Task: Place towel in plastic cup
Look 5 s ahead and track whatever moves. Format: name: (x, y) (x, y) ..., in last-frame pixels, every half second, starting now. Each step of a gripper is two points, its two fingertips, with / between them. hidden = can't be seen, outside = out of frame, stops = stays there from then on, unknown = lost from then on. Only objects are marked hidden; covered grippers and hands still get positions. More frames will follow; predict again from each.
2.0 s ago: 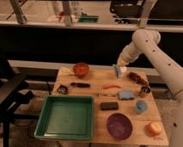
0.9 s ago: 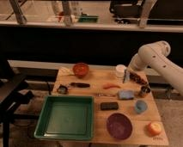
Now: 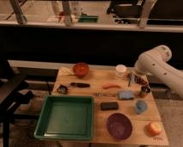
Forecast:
blue-grey towel: (131, 79) (132, 79) (132, 78) (130, 77) (126, 77) (123, 77) (121, 77) stops
white cup: (121, 71) (121, 71) (121, 71) (121, 71) (120, 70) (118, 69) (117, 68) stops
robot's right gripper: (134, 71)/(135, 70) (135, 72)/(135, 71) (136, 71)/(136, 70) (131, 70)/(132, 69) (128, 70)/(129, 69) (124, 70)/(124, 69) (121, 70)/(122, 69) (122, 70)/(122, 69) stops

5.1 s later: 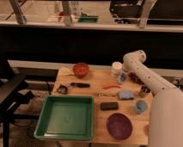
blue-grey towel: (122, 78) (121, 78) (121, 77) (118, 77) (115, 77) (113, 76) (110, 76) stops
robot's right gripper: (123, 71)/(123, 70) (123, 70)/(123, 69) (120, 70)/(120, 69) (117, 70)/(118, 69) (112, 70)/(113, 69) (108, 69)/(108, 68) (105, 69)/(105, 68) (106, 70)/(107, 68) (108, 71)/(109, 69) (107, 72)/(107, 69) (108, 73)/(109, 69)

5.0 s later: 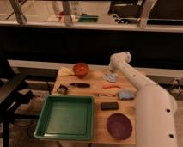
robot's right gripper: (108, 73)/(109, 69) (107, 76)/(111, 65) (106, 77)/(110, 64) (106, 77)/(109, 64) (105, 78)/(108, 64) (106, 79)/(107, 65) (106, 82)/(104, 68) (108, 80)/(105, 66) (110, 79)/(107, 65) (112, 80)/(106, 67) (112, 81)/(106, 67)

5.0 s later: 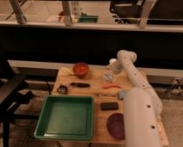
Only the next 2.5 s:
blue-grey towel: (109, 77) (108, 76) (108, 75) (107, 73) stops
robot's right gripper: (112, 81)/(106, 67) (111, 79)/(106, 66) (111, 79)/(107, 67) (111, 78)/(107, 68) (111, 78)/(107, 68) (110, 77)/(107, 69)

